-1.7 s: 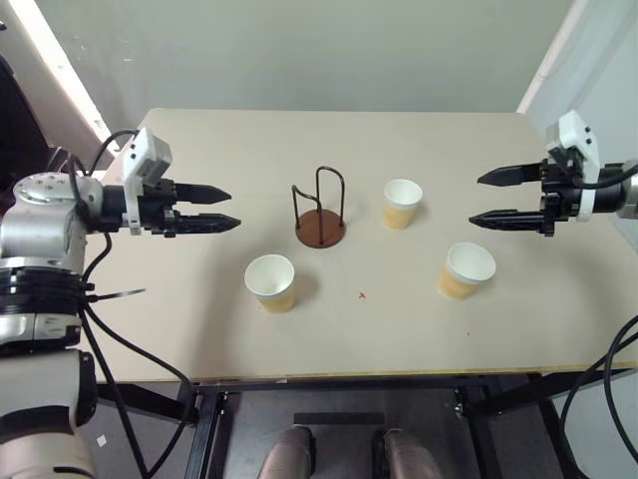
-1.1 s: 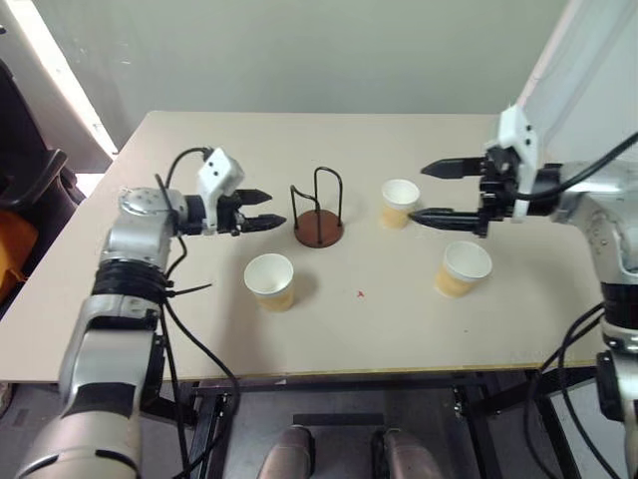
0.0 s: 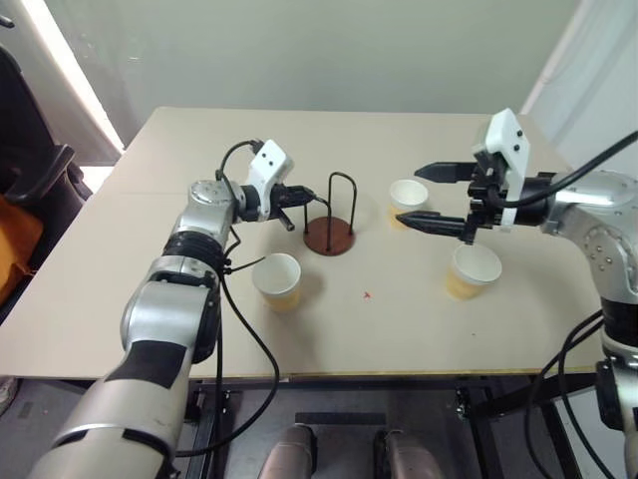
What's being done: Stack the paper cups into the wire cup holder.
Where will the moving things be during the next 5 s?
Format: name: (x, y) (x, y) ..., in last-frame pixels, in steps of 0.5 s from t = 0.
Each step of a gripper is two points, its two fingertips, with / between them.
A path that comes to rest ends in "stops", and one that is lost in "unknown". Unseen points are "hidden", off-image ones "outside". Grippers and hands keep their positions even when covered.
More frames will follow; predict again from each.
wire cup holder with wooden base: (329, 219) (358, 260) (376, 285) (380, 283) (381, 282) (381, 282) (378, 283) (372, 283) stops
yellow paper cup: (471, 270) (474, 272) (476, 272) (476, 272) (475, 272) (474, 271) (451, 262) (413, 247) (380, 254) (364, 276) (364, 276)
left gripper: (315, 194)/(315, 198) (349, 227)/(349, 232) (364, 243)/(365, 257) (352, 234)/(355, 269) (329, 217)/(332, 264) (316, 213)/(319, 266) (295, 214)/(303, 265) (278, 221)/(289, 269) (261, 224)/(274, 269) (247, 222)/(265, 265) (244, 218)/(267, 261)
right gripper: (414, 174)/(396, 217) (440, 214)/(432, 260) (461, 239)/(459, 288) (475, 244)/(471, 291) (481, 257)/(476, 290) (472, 268)/(466, 283) (452, 264)/(447, 274) (420, 250)/(416, 262) (399, 215)/(403, 244) (399, 177)/(402, 222) (399, 189)/(392, 215)

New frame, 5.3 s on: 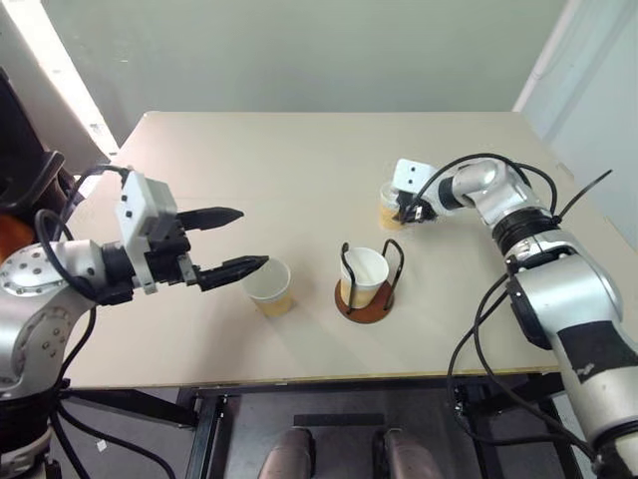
wire cup holder with wooden base: (369, 283) (369, 283) (368, 284) (363, 284) (363, 284) (363, 284) (363, 284) (363, 284) (366, 285) (381, 286) (388, 290)
yellow paper cup: (364, 276) (364, 276) (363, 277) (358, 279) (358, 279) (362, 275) (362, 275) (363, 275) (369, 276) (382, 277) (390, 280)
yellow paper cup: (397, 206) (394, 183) (386, 186) (367, 232) (371, 242) (363, 266) (363, 266) (364, 266) (370, 266) (383, 268) (393, 272)
yellow paper cup: (269, 286) (266, 287) (264, 287) (264, 287) (264, 287) (264, 287) (264, 287) (263, 287) (274, 270) (343, 187) (378, 229)
left gripper: (244, 214)/(269, 257) (242, 210)/(265, 256) (245, 212)/(264, 259) (252, 222)/(268, 269) (253, 228)/(268, 275) (256, 233)/(270, 280) (253, 228)/(250, 272) (273, 254)/(268, 283) (284, 244)/(286, 252) (354, 153)/(357, 163) (394, 200)/(395, 210)
right gripper: (396, 201)/(395, 215) (398, 184)/(395, 196) (396, 192)/(392, 203) (381, 237)/(379, 249) (384, 247)/(382, 258) (367, 233)/(399, 285) (332, 200)/(329, 251) (369, 208)/(363, 259) (406, 206)/(400, 259) (524, 197)/(523, 254) (534, 233)/(526, 295)

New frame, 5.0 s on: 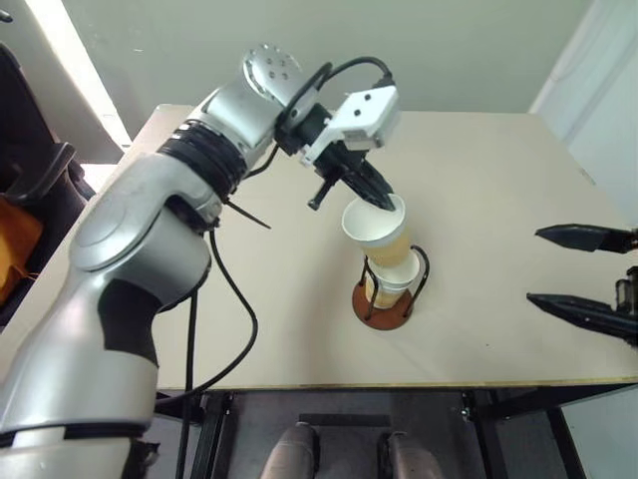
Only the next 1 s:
yellow paper cup: (378, 229) (397, 239) (401, 264)
left gripper: (394, 200)/(395, 210) (416, 211)/(415, 221) (422, 207)/(405, 235)
right gripper: (534, 233)/(526, 295) (517, 249)/(505, 311) (519, 248)/(505, 309)

